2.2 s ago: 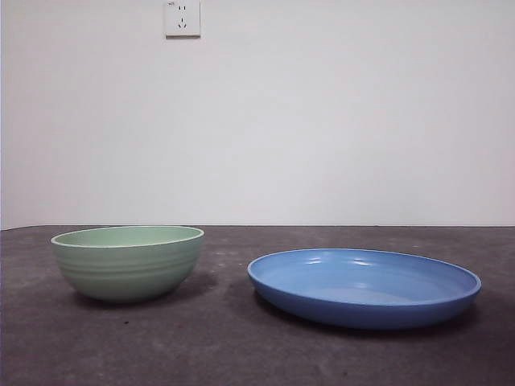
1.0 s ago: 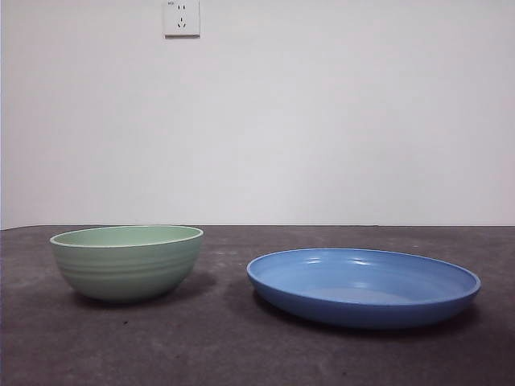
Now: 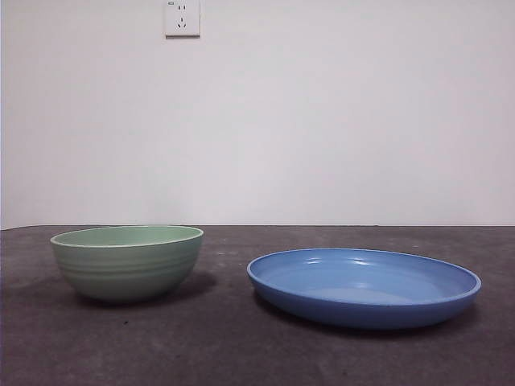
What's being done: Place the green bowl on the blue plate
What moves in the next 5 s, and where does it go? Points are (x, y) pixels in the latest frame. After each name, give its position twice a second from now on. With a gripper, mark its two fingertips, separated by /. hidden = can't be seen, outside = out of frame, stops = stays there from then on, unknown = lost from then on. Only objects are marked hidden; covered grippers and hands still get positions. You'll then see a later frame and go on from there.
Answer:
green bowl: (126, 263) (126, 263) (126, 263) (126, 263) (126, 263) (126, 263) (126, 263) (126, 263) (128, 257) (153, 219) (241, 166)
left gripper: outside outside outside outside outside (0, 144)/(68, 111) (10, 241)/(91, 216) (38, 271)/(92, 256) (63, 261)/(82, 254) (88, 210)/(102, 210) (179, 165)/(189, 163)

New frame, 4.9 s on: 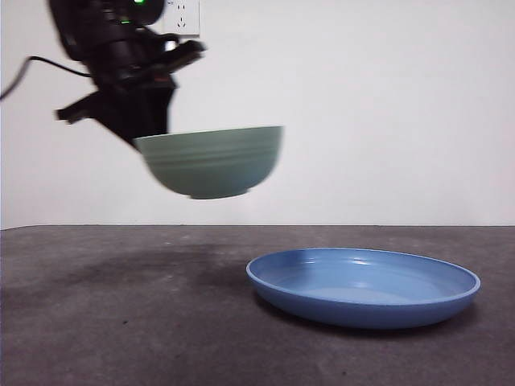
green bowl: (210, 162) (316, 179) (357, 235) (356, 258) (355, 262) stops
left gripper: (149, 159)/(159, 158) (253, 179)/(263, 178) (290, 227)/(300, 226) (282, 243)/(312, 240) (252, 171)/(316, 148) (224, 68)/(299, 25) outside outside outside outside outside

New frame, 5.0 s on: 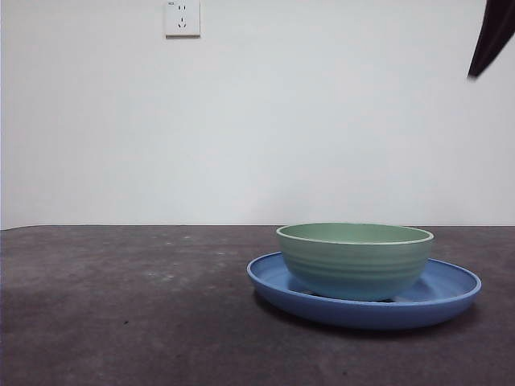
green bowl: (355, 262) (355, 262) (355, 262) (355, 262) (354, 260) (312, 244) (225, 222) (228, 260) stops
blue plate: (364, 289) (364, 289) (364, 289) (364, 289) (363, 286) (321, 271) (227, 251) (233, 286) stops
right gripper: (472, 77)/(513, 114) (441, 167)/(508, 206) (429, 238)/(471, 264) (429, 267)/(452, 276) (439, 280)/(450, 281) (400, 260)/(411, 261) (317, 241)/(328, 243) (321, 266)/(334, 268) (346, 151)/(389, 172) (443, 0)/(487, 35) outside

